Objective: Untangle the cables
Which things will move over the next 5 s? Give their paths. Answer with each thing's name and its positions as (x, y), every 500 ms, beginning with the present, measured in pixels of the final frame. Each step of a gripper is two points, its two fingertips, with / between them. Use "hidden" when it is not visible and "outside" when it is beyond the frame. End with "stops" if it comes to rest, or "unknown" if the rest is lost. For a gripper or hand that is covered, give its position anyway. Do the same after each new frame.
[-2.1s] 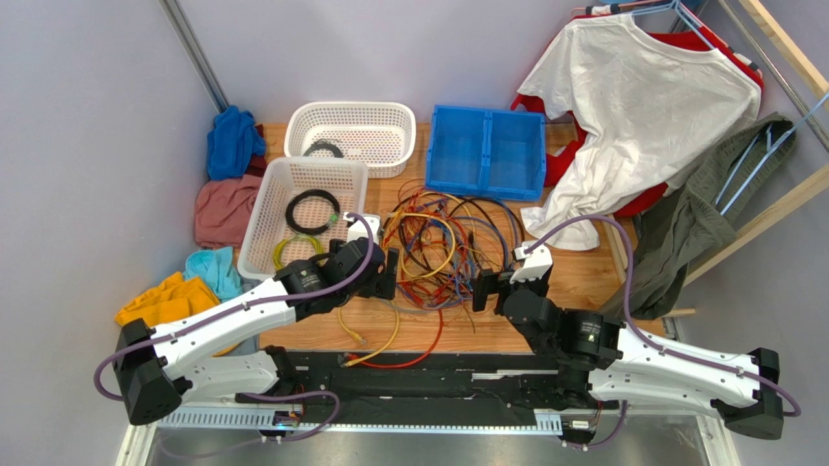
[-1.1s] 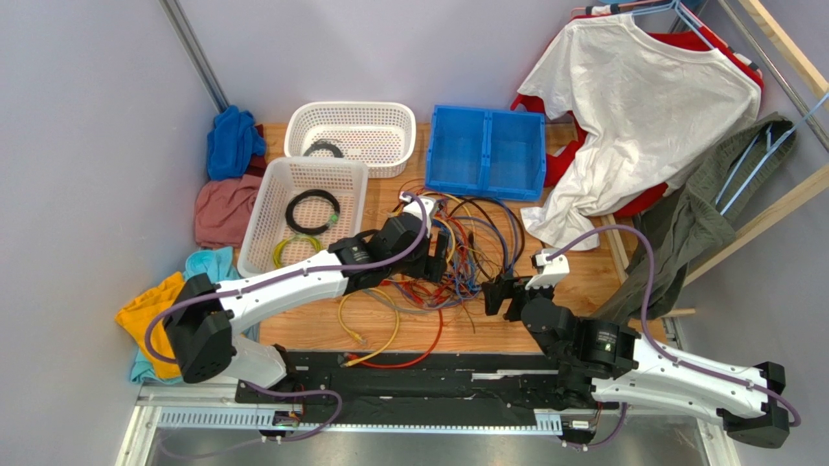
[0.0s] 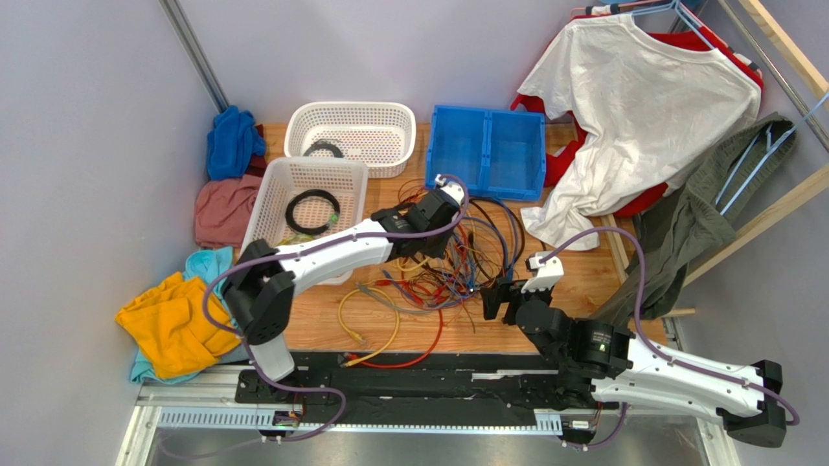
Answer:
yellow network cable: (422, 242) (399, 169) (417, 174) (439, 233) (444, 233) (442, 237) (431, 232) (406, 197) (372, 141) (401, 163) (418, 174)
robot's left gripper: (440, 245)/(440, 245) (414, 164)/(414, 164) (424, 153)/(424, 153) (453, 264)/(453, 264) (443, 259)/(443, 259) (441, 263)/(441, 263) (429, 259)/(429, 259) (387, 191)/(387, 191) (371, 131)/(371, 131) (410, 172)/(410, 172) (426, 181)/(426, 181)
robot's right gripper: (482, 290)/(514, 286) (481, 290)/(513, 286) (478, 291)/(509, 286) (489, 278)/(519, 274) (461, 265)/(491, 258) (429, 247)/(454, 242) (451, 228)/(451, 228) (499, 256)/(499, 256) (491, 273)/(509, 280) (456, 252)/(484, 246) (410, 273)/(437, 254)

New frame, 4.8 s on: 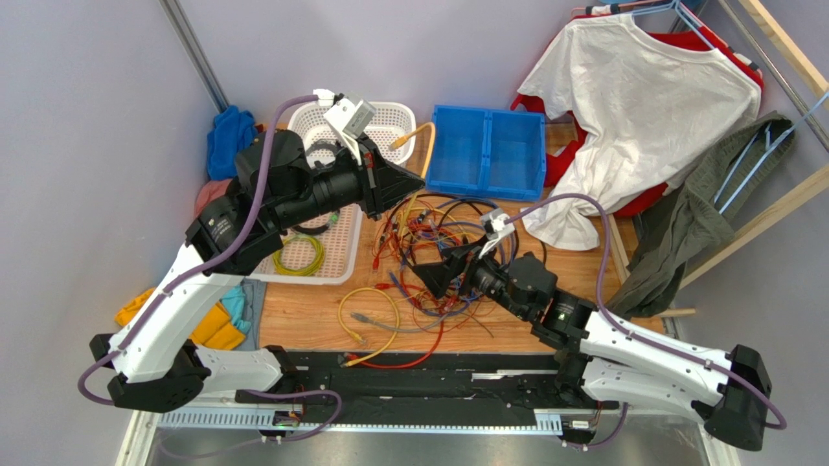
yellow network cable: (416, 175) (421, 171) (423, 175) (389, 175) (345, 92) (346, 81) (327, 185) (319, 211) (335, 145) (351, 127) (349, 135)
robot's left gripper: (425, 181)/(425, 181) (432, 173)/(432, 173) (434, 187)/(434, 187) (372, 173)/(372, 173) (347, 97)/(347, 97) (348, 79)/(348, 79) (350, 167)/(350, 167) (316, 199)/(316, 199) (336, 111)/(336, 111) (367, 95)/(367, 95) (361, 115)/(379, 111)
robot's right gripper: (414, 266)/(441, 251) (397, 264)/(426, 249) (405, 221)/(407, 221) (455, 221)/(455, 221) (472, 257)/(472, 257) (474, 278)/(480, 279) (462, 266)/(494, 265) (471, 273)/(501, 270) stops

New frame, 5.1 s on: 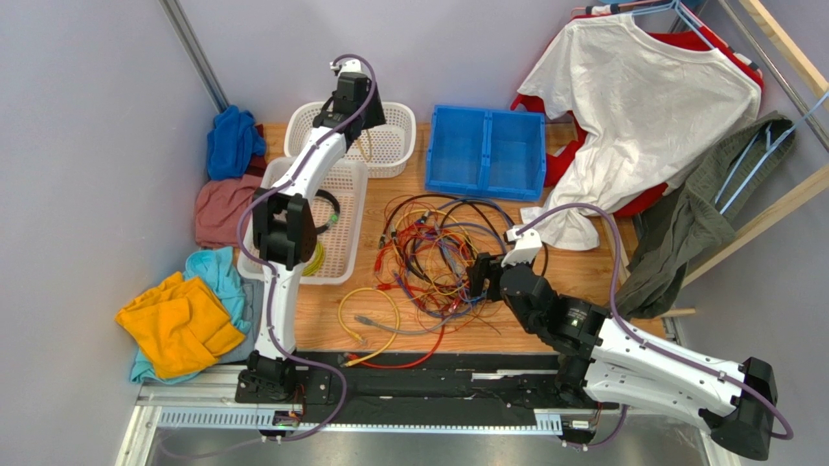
yellow network cable: (368, 325) (368, 325) (368, 325) (368, 325) (367, 325) (364, 318) (372, 271) (356, 191) (368, 140) (364, 135) (342, 140)
robot's left gripper: (358, 118)/(378, 113) (338, 82)/(372, 75) (387, 236)/(415, 241) (397, 322)/(421, 332) (373, 343)/(397, 350) (394, 344)/(394, 344) (395, 293)/(395, 293) (363, 212)/(363, 212) (373, 116)/(373, 116) (357, 92)/(357, 92) (367, 129)/(385, 124)

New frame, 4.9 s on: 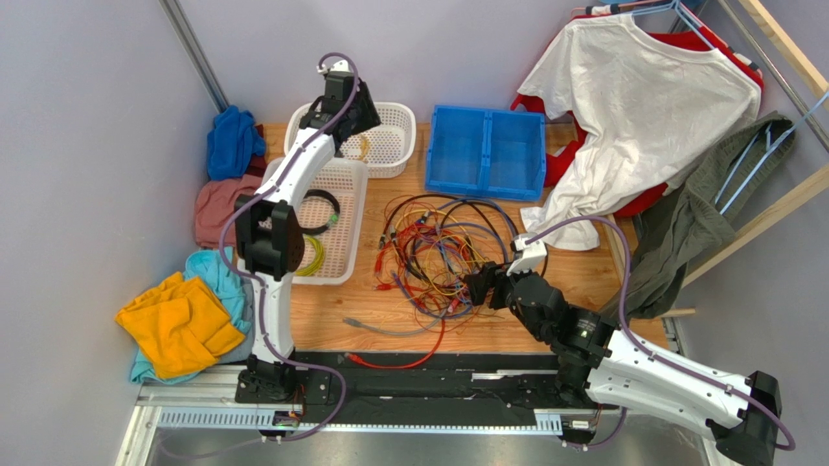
thin yellow wire: (438, 259) (438, 259) (438, 259) (438, 259) (440, 259) (423, 220) (381, 165) (342, 137) (359, 142) (367, 134) (338, 151)
robot's left gripper: (365, 122)/(380, 117) (401, 205)/(420, 209) (431, 271)/(447, 279) (453, 288)/(467, 298) (454, 281)/(454, 281) (399, 152)/(399, 152) (402, 95)/(402, 95) (339, 50)/(339, 50) (368, 60)/(368, 60) (358, 68)/(358, 68) (349, 65)/(349, 65)
robot's right gripper: (466, 277)/(491, 272) (460, 280)/(485, 274) (488, 269)/(510, 267) (489, 276)/(512, 274) (489, 276)/(511, 274) (477, 277)/(499, 273) (468, 272)/(488, 266) (438, 276)/(461, 266) (402, 274)/(425, 263) (446, 256)/(446, 256) (463, 256)/(477, 256)

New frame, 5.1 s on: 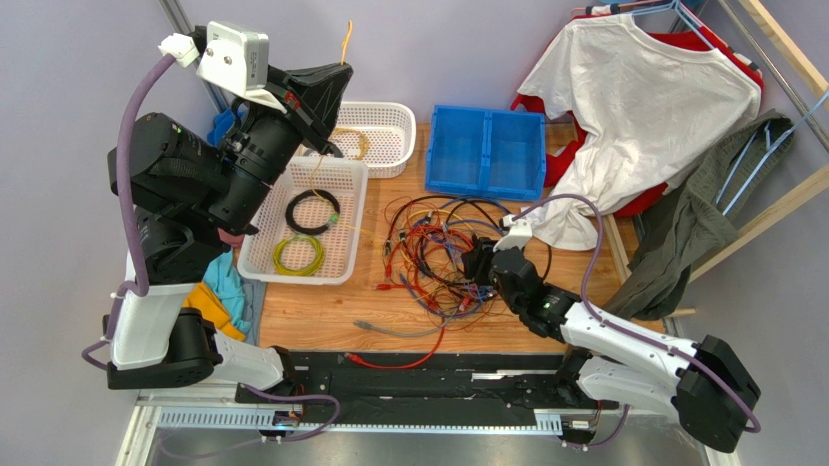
thin yellow wire: (332, 155) (352, 104) hidden hidden (342, 133) (341, 142) (341, 142) (341, 142) (341, 142) (341, 142) hidden
thin red wire: (414, 223) (414, 223) (414, 223) (414, 223) (414, 223) (414, 223) (414, 223) (414, 223) (414, 223) (414, 207) (422, 106)
robot's left gripper: (349, 65)/(349, 65) (359, 55)/(359, 55) (348, 18)/(348, 18) outside (346, 63)/(352, 62) (335, 74)/(368, 68) (401, 204)/(430, 208) (422, 239)/(450, 245) (411, 248)/(431, 252) (417, 237)/(417, 237) (396, 118)/(396, 118)
robot's right gripper: (463, 255)/(477, 256) (462, 256)/(475, 255) (469, 258)/(481, 257) (462, 265)/(474, 263) (461, 268)/(473, 267) (464, 268)/(475, 267) (487, 258)/(501, 258) (491, 270)/(504, 271) (489, 275)/(501, 275) stops

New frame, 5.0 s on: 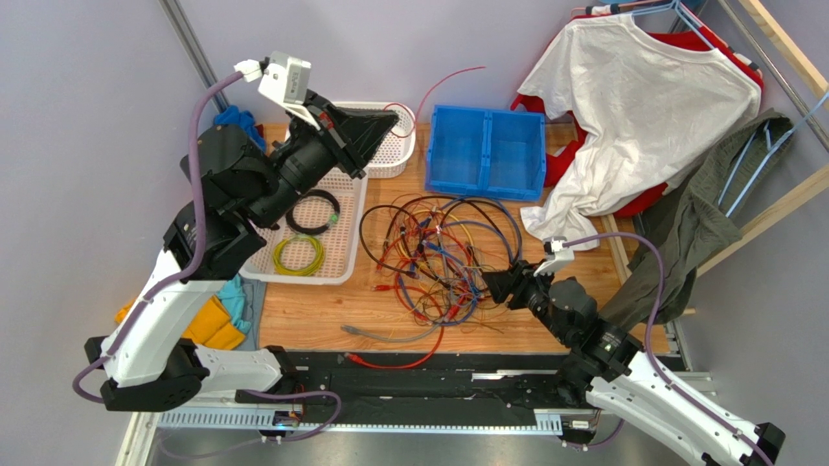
thin red wire: (422, 102) (434, 165) (443, 158) (457, 160) (501, 138) (483, 183) (475, 168) (483, 137) (505, 149) (507, 152) (509, 165)
robot's left gripper: (400, 115)/(400, 115) (428, 151)/(428, 151) (424, 145)/(424, 145) (419, 152)/(419, 152) (388, 217)/(403, 221) (388, 221)/(406, 226) (375, 272)/(388, 273) (378, 298)/(389, 298) (385, 307)/(394, 306) stops
robot's right gripper: (483, 275)/(497, 273) (460, 256)/(480, 248) (431, 260)/(449, 249) (437, 246)/(437, 246) (500, 120)/(500, 120) (457, 168)/(457, 168) (456, 146)/(456, 146) (494, 42)/(494, 42) (521, 34)/(521, 34) (514, 21)/(514, 21) (509, 75)/(509, 75)

